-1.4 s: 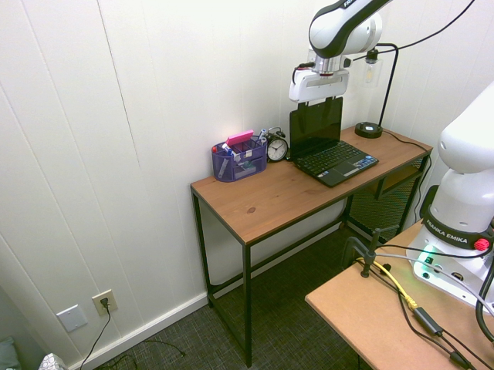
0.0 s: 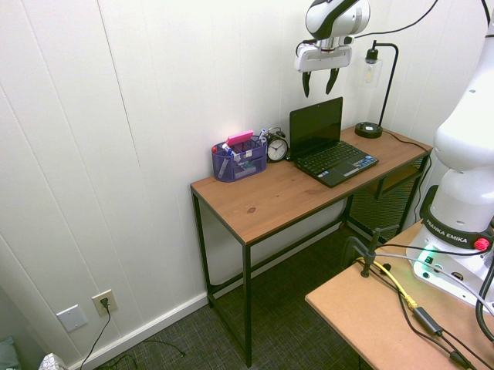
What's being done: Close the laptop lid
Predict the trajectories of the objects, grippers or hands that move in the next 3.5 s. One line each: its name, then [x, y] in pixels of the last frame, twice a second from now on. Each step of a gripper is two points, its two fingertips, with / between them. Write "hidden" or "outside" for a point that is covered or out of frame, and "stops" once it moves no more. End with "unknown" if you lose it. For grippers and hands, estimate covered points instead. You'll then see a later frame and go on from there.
black laptop: [329, 144] [329, 144] [329, 144] [330, 145] [331, 147] [332, 148] [334, 155] [336, 161]
white robot gripper with black fingers: [307, 97]/[326, 94] [300, 99]/[316, 96] [300, 107]/[307, 106] [305, 114]/[309, 114] [312, 121]/[315, 121] [319, 128]/[321, 128] [326, 142]/[328, 142] [331, 155]/[333, 155]

